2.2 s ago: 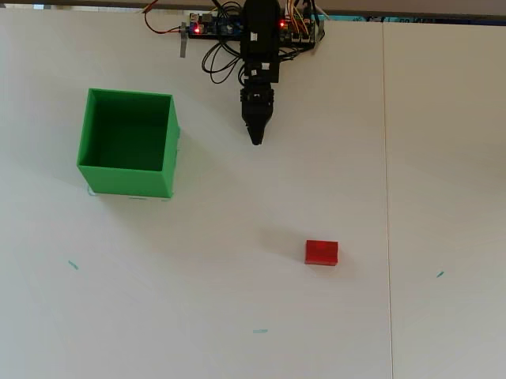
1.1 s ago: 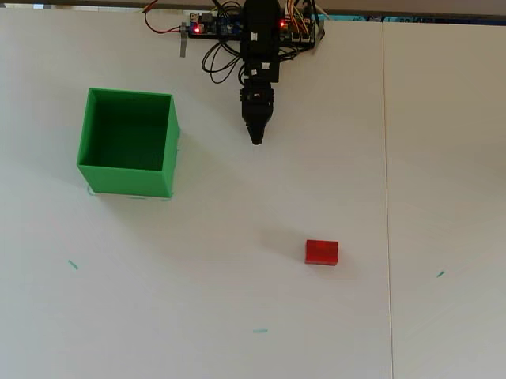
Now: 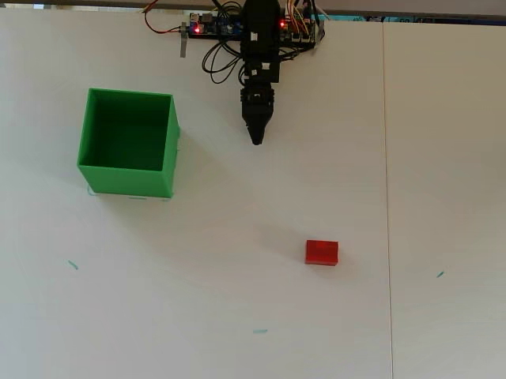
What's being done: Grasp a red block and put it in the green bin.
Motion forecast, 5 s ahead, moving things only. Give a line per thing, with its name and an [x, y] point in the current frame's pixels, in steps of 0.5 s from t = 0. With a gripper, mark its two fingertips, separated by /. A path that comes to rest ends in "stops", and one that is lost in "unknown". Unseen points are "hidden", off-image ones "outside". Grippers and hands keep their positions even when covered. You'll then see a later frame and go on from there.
black robot gripper: [258, 144]/[255, 143] [262, 144]/[250, 139] [269, 178]/[254, 167] [277, 220]/[262, 204] [285, 228]/[270, 212] [293, 236]/[277, 219] [302, 246]/[286, 228] [317, 258]/[302, 237] [324, 258]/[309, 238] [327, 253]/[311, 235] [339, 249]/[323, 233]

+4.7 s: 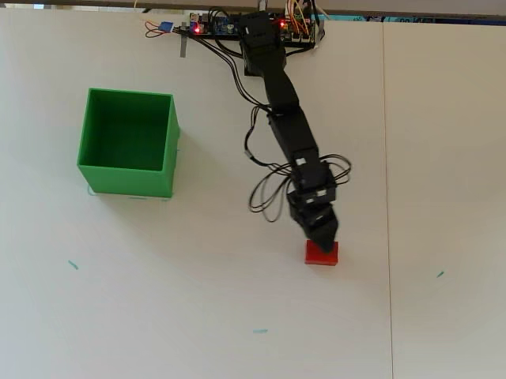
red block: [322, 253] [322, 253] [322, 253] [322, 253] [322, 253] [322, 253] [322, 251] [323, 251] [323, 250] [321, 249] [228, 220]
black robot gripper: [328, 252]/[313, 235] [339, 249]/[323, 233] [326, 255]/[312, 236] [318, 261]/[305, 242] [317, 263]/[305, 243] [325, 267]/[312, 245] [326, 264]/[317, 245] [326, 263]/[318, 245] [327, 264]/[318, 245] [327, 265]/[317, 246] [228, 234]/[226, 218]

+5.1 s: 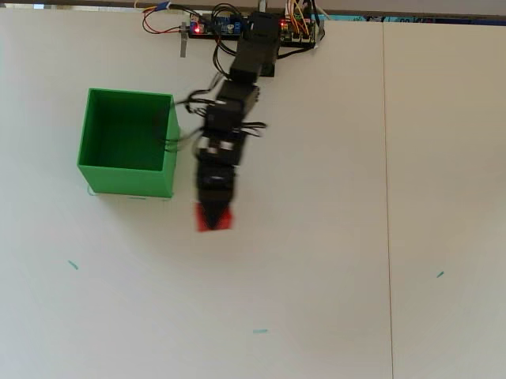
red block: [214, 216] [121, 143] [127, 149] [134, 155] [155, 163] [155, 171] stops
black robot gripper: [213, 229]/[213, 213] [114, 151]/[123, 141] [100, 137]/[112, 128] [86, 123]/[101, 115] [76, 111]/[92, 104] [96, 125]/[104, 116] [197, 145]/[196, 142] [247, 131]/[245, 130] [250, 141]/[248, 141] [252, 143]/[250, 143] [253, 144]/[251, 144]

